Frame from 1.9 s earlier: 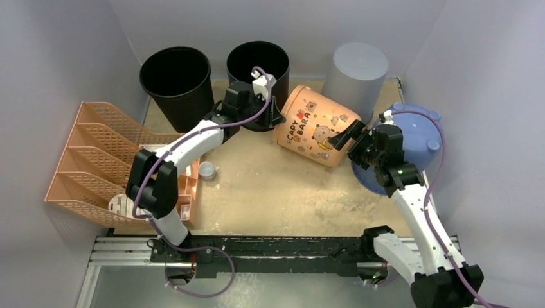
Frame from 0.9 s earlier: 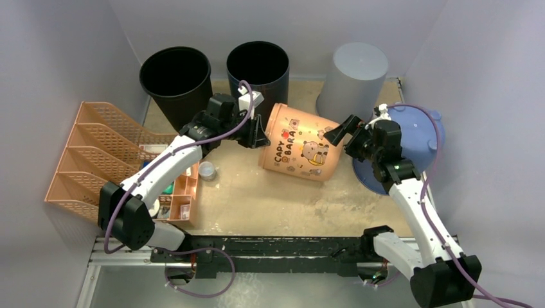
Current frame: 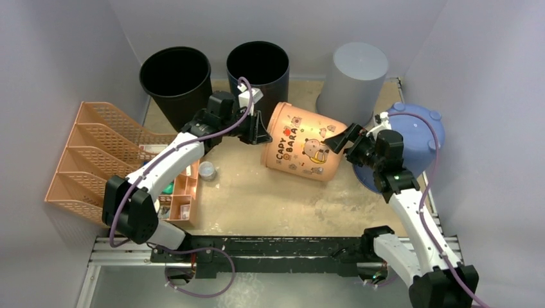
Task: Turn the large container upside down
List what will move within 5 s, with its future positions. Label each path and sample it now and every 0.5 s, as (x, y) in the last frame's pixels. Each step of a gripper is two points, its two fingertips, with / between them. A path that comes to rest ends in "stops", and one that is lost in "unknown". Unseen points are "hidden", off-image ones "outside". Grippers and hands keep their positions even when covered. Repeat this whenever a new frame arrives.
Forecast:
orange capybara bin: (303, 142) (308, 138) (312, 133) (310, 125) (304, 126) (304, 127) (304, 127) (336, 129) (358, 125) (362, 121) (353, 126)
grey bin: (353, 84) (353, 84) (353, 84) (354, 83) (354, 83) (354, 83) (354, 83) (357, 81) (360, 77) (361, 73) (361, 72)
blue footed tub: (399, 149) (399, 149) (399, 149) (399, 149) (399, 149) (399, 149) (399, 149) (405, 150) (420, 151) stops
robot's left gripper: (270, 138)/(272, 140) (274, 139)/(277, 139) (284, 154)/(286, 155) (287, 160)/(292, 161) (257, 134)/(269, 138) (225, 125)/(245, 128) (194, 127)/(218, 123) (197, 128)/(221, 125) (202, 128)/(226, 125) (198, 114)/(223, 112) (228, 73)/(253, 75)
robot's right gripper: (324, 141)/(339, 149) (330, 124)/(346, 130) (320, 116)/(335, 119) (293, 126)/(309, 130) (298, 110)/(317, 113) (267, 89)/(289, 90) (248, 100)/(270, 97) (275, 127)/(299, 123) (305, 118)/(331, 118) (310, 130)/(336, 131) (302, 119)/(328, 120)

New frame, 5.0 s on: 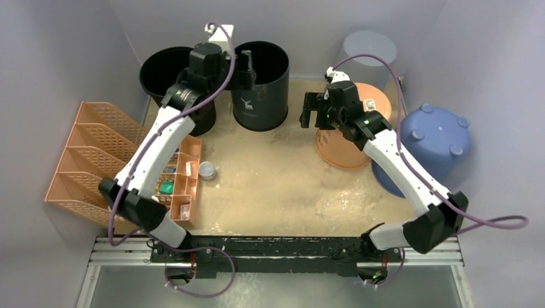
large navy bin with deer logo: (258, 85) (258, 85) (245, 91) (265, 106) (256, 98) (267, 89) (273, 86) (273, 104) (274, 122) (279, 139) (285, 148)
robot's left gripper: (231, 72)/(255, 75) (264, 67)/(284, 76) (278, 84)/(279, 84) (291, 93)/(292, 93) (240, 64)/(241, 64) (240, 55)/(240, 55) (239, 46)/(239, 46) (231, 48)/(231, 47) (239, 102)/(242, 97) (236, 136)/(245, 129) (212, 129)/(228, 125)
robot's right gripper: (302, 118)/(327, 118) (307, 116)/(334, 116) (312, 117)/(339, 119) (316, 115)/(343, 118) (316, 126)/(337, 129) (301, 133)/(313, 132) (308, 118)/(313, 113) (311, 108)/(311, 107) (312, 117)/(312, 117) (306, 126)/(306, 126) (300, 128)/(300, 128)

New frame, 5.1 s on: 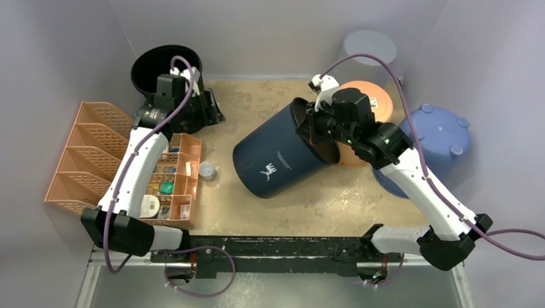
large navy bin with deer logo: (285, 149) (269, 156) (256, 163) stops
black ribbed bin: (170, 88) (170, 88) (170, 88) (170, 88) (172, 91) (203, 71) (233, 51) (259, 34) (263, 36) (264, 42) (268, 64)
robot's left gripper: (207, 122)/(224, 119) (184, 89)/(209, 85) (178, 71)/(205, 66) (189, 73)/(207, 73) (206, 77)/(208, 77) (217, 52)/(219, 52) (210, 11)/(211, 10) (215, 10)/(215, 9) (217, 14)/(216, 13) (219, 22)/(218, 21) (226, 48)/(225, 47)
robot's right gripper: (298, 128)/(298, 128) (255, 150)/(255, 150) (229, 175)/(244, 158) (256, 125)/(284, 113) (284, 113)/(313, 108) (296, 103)/(325, 102) (320, 66)/(342, 68) (325, 50)/(340, 47) (322, 41)/(331, 33) (320, 41)/(322, 38) (312, 52)/(316, 51)

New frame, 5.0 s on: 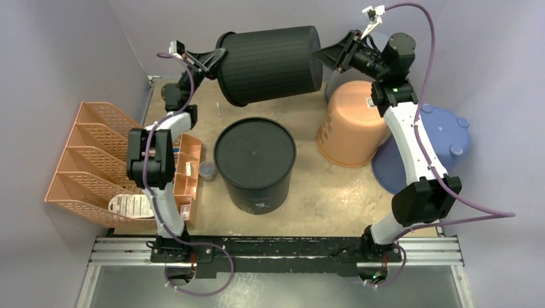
black ribbed bin: (268, 66) (268, 87) (272, 84) (273, 82) (275, 83) (276, 90) (274, 94) stops
robot's left gripper: (226, 50)/(225, 49) (233, 73)/(232, 72) (237, 77)/(236, 76) (237, 82)/(237, 81) (240, 89)/(238, 87) (247, 108)/(245, 100) (237, 111)/(242, 103) (220, 96)/(229, 90) (183, 84)/(197, 78) (155, 97)/(172, 90) (161, 96)/(178, 90)
robot's right gripper: (312, 53)/(315, 52) (312, 60)/(319, 59) (303, 71)/(316, 73) (290, 75)/(304, 75) (274, 68)/(288, 66) (268, 75)/(283, 72) (267, 78)/(284, 77) (275, 70)/(295, 69) (326, 73)/(355, 75) (356, 82)/(387, 91) (357, 84)/(388, 93)

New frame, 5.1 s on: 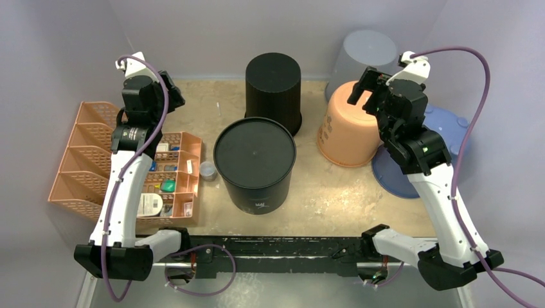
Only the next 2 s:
robot's left gripper: (161, 96)/(178, 90) (161, 99)/(178, 93) (152, 101)/(173, 89) (162, 99)/(184, 91) (190, 96)/(213, 94)
robot's right gripper: (357, 84)/(388, 93) (353, 86)/(384, 94) (355, 87)/(385, 95) (348, 87)/(379, 92) (338, 90)/(367, 93)

